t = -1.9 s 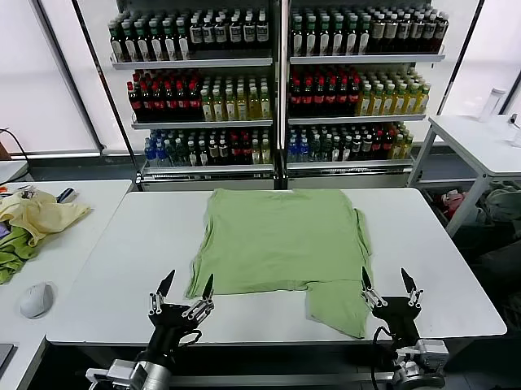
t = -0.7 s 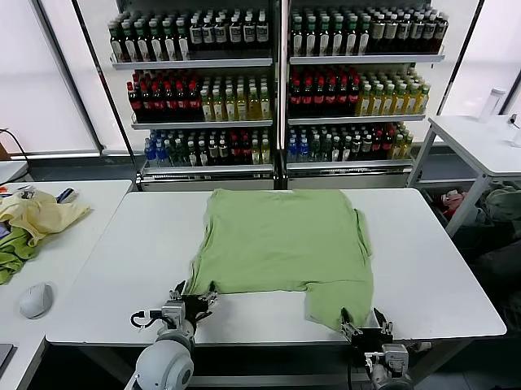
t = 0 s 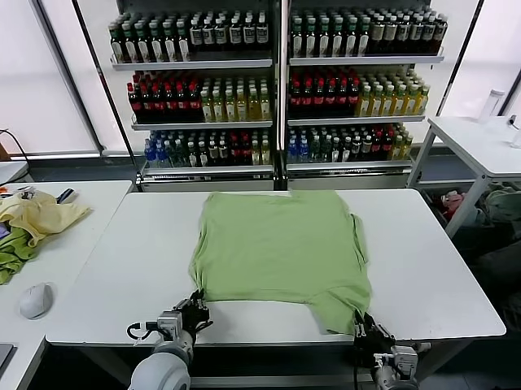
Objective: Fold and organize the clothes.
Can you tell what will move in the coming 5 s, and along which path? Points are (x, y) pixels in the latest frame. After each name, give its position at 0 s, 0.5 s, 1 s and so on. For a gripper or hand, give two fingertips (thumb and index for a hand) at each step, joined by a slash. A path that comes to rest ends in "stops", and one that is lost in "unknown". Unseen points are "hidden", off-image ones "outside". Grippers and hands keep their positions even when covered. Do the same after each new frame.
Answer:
green T-shirt: (282, 254) (281, 248) (281, 236) (281, 232) (280, 232) (280, 232) (279, 233) (281, 237) (282, 241) (283, 261) (282, 271)
robot's left gripper: (201, 294)/(204, 294) (195, 282)/(198, 282) (200, 266)/(203, 267) (204, 252)/(207, 253) (199, 251)/(207, 252) (184, 253)/(208, 255) (192, 257)/(208, 259) (199, 262)/(202, 262) (196, 272)/(199, 272) (191, 297)/(194, 297) (169, 288)/(189, 291)
robot's right gripper: (360, 323)/(355, 323) (366, 285)/(363, 286) (367, 251)/(364, 251) (361, 241)/(359, 241) (357, 247)/(350, 247) (369, 260)/(344, 261) (364, 266)/(346, 267) (358, 268)/(353, 268) (364, 275)/(361, 275) (376, 295)/(370, 296) (395, 268)/(367, 273)

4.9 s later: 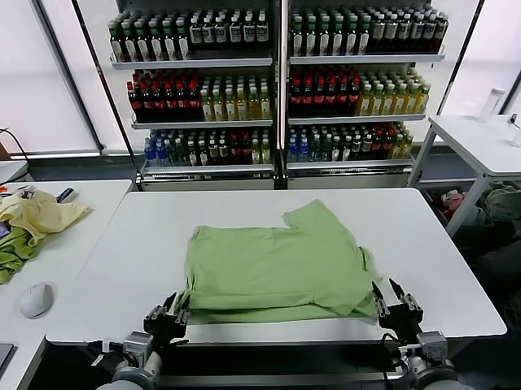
green T-shirt: (282, 271) (282, 271) (282, 271) (282, 271) (282, 270) (280, 270) (278, 269) (279, 270) (281, 276) (281, 284) (278, 287)
human hand on the right: outside outside (514, 128)/(498, 146) (510, 138)/(494, 154) outside outside outside outside outside outside (518, 181)/(510, 188)
robot's left gripper: (175, 294)/(190, 297) (164, 262)/(198, 267) (184, 235)/(214, 239) (187, 223)/(215, 226) (190, 232)/(214, 234) (202, 235)/(210, 236) (201, 232)/(203, 232) (197, 230)/(198, 230) (199, 247)/(201, 248) (199, 268)/(201, 268) (184, 263)/(201, 266)
robot's right gripper: (392, 276)/(369, 280) (389, 237)/(356, 241) (364, 209)/(336, 212) (349, 203)/(323, 205) (335, 212)/(314, 214) (325, 220)/(319, 220) (326, 215)/(324, 215) (334, 208)/(332, 208) (347, 225)/(345, 225) (350, 250)/(347, 250) (357, 257)/(342, 258)

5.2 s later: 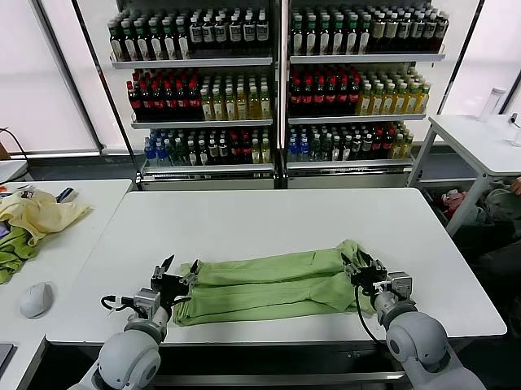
green T-shirt: (278, 287) (278, 287) (278, 287) (251, 284) (223, 281) (201, 274) (200, 272) (211, 273) (221, 275) (225, 275) (225, 275)
human hand on the right: (518, 181)/(510, 188) (518, 181)/(510, 188) (518, 181)/(511, 188) (516, 156)/(506, 166) (515, 130)/(500, 144) outside outside outside (514, 158)/(506, 164) (511, 163)/(502, 178) (514, 169)/(509, 183)
robot's left gripper: (173, 258)/(198, 262) (170, 271)/(203, 274) (180, 282)/(208, 282) (189, 288)/(198, 288) (158, 283)/(161, 283) (111, 237)/(114, 236) (184, 231)/(186, 231) (239, 244)/(245, 243) (239, 246)/(263, 247) (178, 251)/(208, 250) (175, 269)/(204, 266)
robot's right gripper: (361, 255)/(339, 258) (367, 253)/(336, 258) (367, 250)/(337, 256) (367, 247)/(336, 253) (366, 245)/(335, 250) stops

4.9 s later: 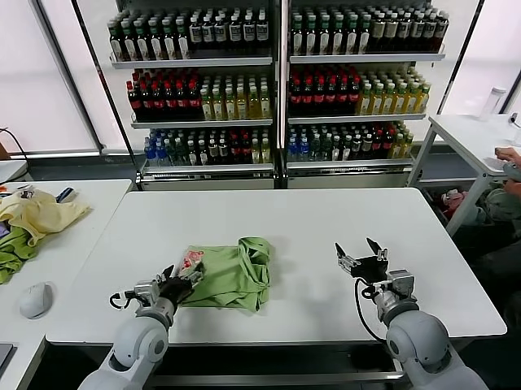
green T-shirt: (225, 275) (225, 275) (196, 268) (166, 261) (127, 255) (156, 263) (214, 259) (239, 262) stops
human hand on the right: (515, 171)/(510, 187) (506, 163)/(501, 170) (507, 126)/(496, 145) (509, 88)/(490, 121) outside outside outside outside outside outside outside
robot's left gripper: (174, 267)/(203, 264) (186, 268)/(202, 265) (196, 266)/(198, 265) (155, 246)/(156, 244) (101, 214)/(104, 213) (183, 248)/(186, 248) (249, 250)/(251, 251) (266, 235)/(285, 241) (205, 229)/(238, 233) (171, 235)/(206, 235) (159, 237)/(194, 237)
robot's right gripper: (367, 243)/(335, 248) (368, 241)/(336, 247) (368, 241)/(336, 246) (369, 240)/(337, 245) (368, 240)/(336, 244) (374, 238)/(341, 242) (376, 235)/(343, 239) (367, 237)/(335, 240) (327, 252)/(298, 254) (295, 260)/(269, 261) (284, 256)/(275, 257)

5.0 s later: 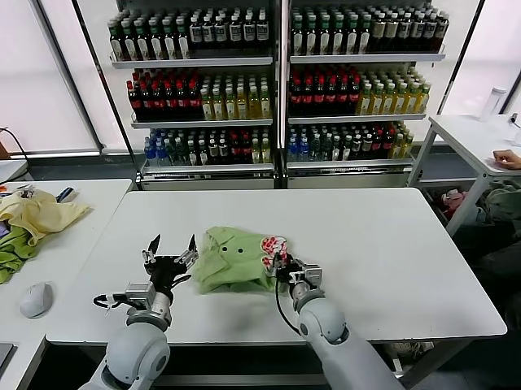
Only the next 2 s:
green T-shirt: (243, 261) (270, 250) (284, 247) stops
robot's left gripper: (159, 237)/(194, 237) (155, 238)/(191, 238) (160, 238)/(196, 240) (169, 239)/(205, 242) (172, 242)/(209, 245)
robot's right gripper: (284, 256)/(275, 257) (304, 239)/(302, 239) (333, 219)/(319, 222) (366, 218)/(334, 224) (386, 229)/(351, 234)

